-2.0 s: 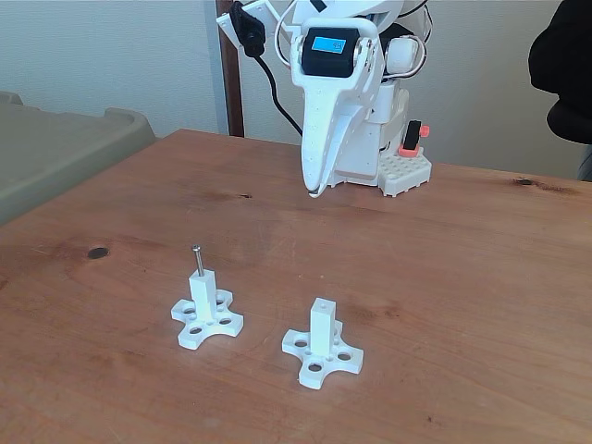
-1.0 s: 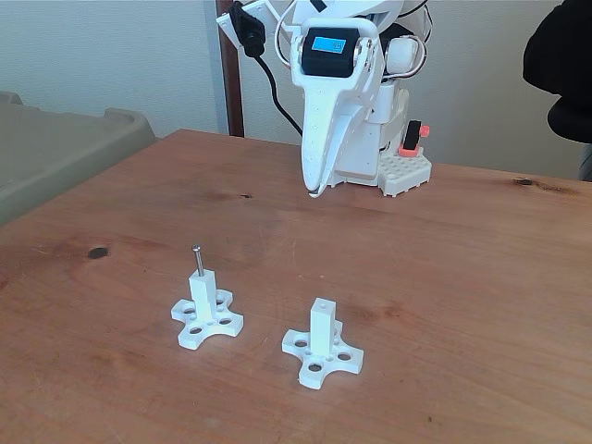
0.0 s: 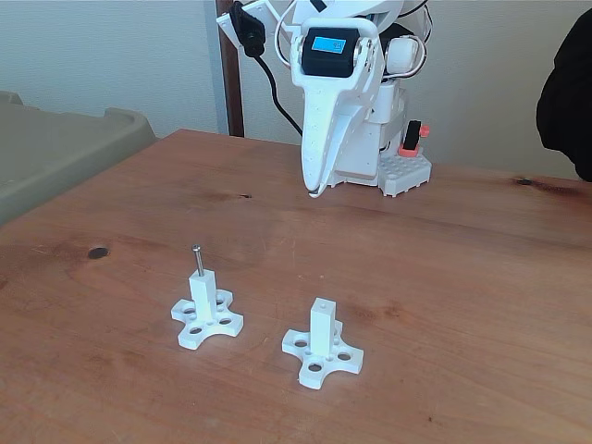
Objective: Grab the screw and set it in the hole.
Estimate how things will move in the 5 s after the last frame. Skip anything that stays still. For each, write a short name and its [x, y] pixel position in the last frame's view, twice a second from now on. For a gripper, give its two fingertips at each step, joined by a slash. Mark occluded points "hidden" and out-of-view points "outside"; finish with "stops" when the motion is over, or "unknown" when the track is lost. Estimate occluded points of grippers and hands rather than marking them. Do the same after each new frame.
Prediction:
gripper: [315, 192]/[315, 192] [315, 192]/[315, 192] [315, 192]/[315, 192] [305, 171]/[305, 171] [286, 113]/[286, 113] [239, 152]/[215, 154] [219, 178]/[181, 184] [220, 201]/[178, 213] [220, 225]/[177, 241] [212, 236]/[167, 253] [212, 246]/[167, 264]

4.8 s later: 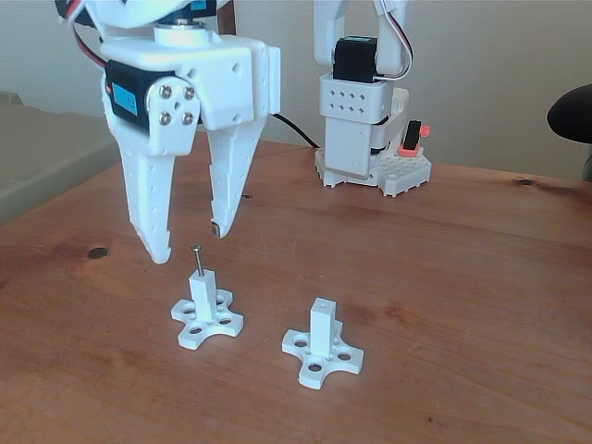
silver screw: [199, 262] [199, 262] [199, 262] [199, 262] [199, 262] [199, 263] [199, 262] [201, 261] [200, 255] [218, 246] [258, 249]
gripper: [211, 242]/[166, 259] [209, 251]/[162, 270] [207, 257]/[170, 273] [201, 258]/[165, 273] [203, 264]/[176, 276] [200, 271]/[182, 279] [199, 271]/[188, 275] [199, 270]/[195, 271] [195, 264]/[193, 266] [213, 250]/[211, 251] [260, 258]/[258, 260]

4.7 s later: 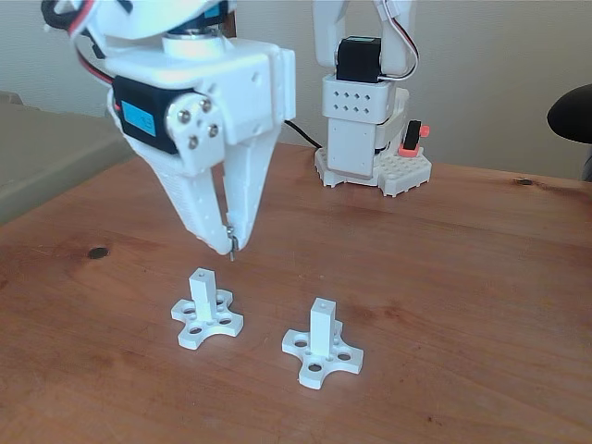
silver screw: [231, 243] [276, 253] [321, 264] [326, 269] [323, 277] [320, 277] [320, 279] [325, 282] [324, 284] stops
gripper: [230, 252]/[227, 253] [278, 262]/[276, 264] [322, 273]/[320, 274] [331, 280]/[329, 281] [324, 283]/[322, 285] [321, 284]/[320, 286] [321, 286]/[320, 288] [326, 287]/[324, 289] [326, 290]/[324, 292] stops

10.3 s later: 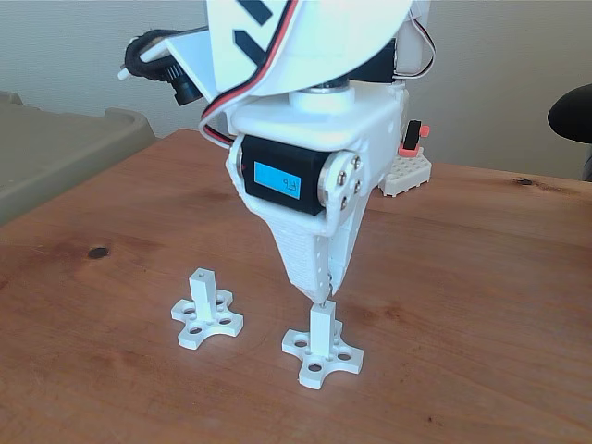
gripper: [323, 301]/[322, 303] [327, 295]/[325, 297] [327, 298]/[325, 300] [326, 302]/[325, 304] [328, 298]/[326, 300] [331, 289]/[327, 293] [334, 289]/[329, 296] [325, 296]/[306, 317] [330, 275]/[306, 305] [332, 216]/[287, 257] [310, 126]/[310, 126]

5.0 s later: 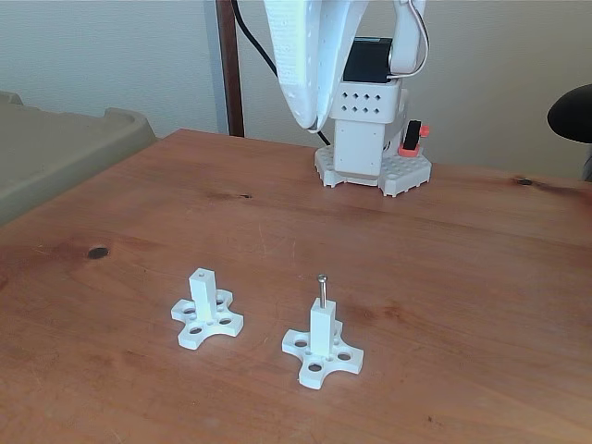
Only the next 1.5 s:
gripper: [310, 126]/[310, 126] [324, 181]/[324, 181] [331, 201]/[331, 201] [319, 198]/[319, 198]

